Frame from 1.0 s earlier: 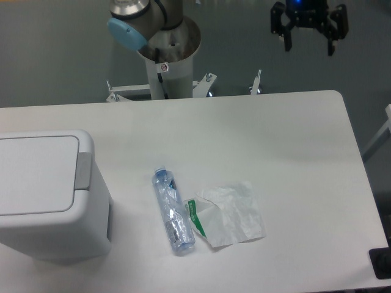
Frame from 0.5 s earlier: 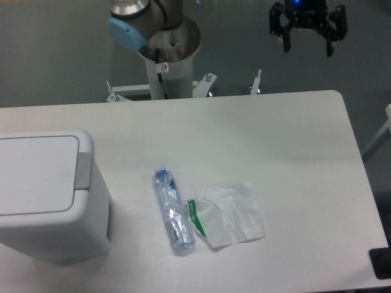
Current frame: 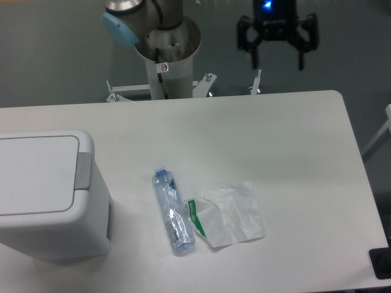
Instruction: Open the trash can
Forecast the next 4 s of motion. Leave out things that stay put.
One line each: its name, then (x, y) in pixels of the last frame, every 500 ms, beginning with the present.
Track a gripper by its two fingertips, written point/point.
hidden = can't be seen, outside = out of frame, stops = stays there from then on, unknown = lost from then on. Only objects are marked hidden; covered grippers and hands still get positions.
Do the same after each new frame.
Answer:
gripper: (303, 66)/(260, 66) (255, 82)/(210, 83) (192, 131)/(146, 132) (154, 157)/(105, 157) (135, 171)/(86, 169) (133, 172)/(85, 171) (135, 176)/(87, 174) stops

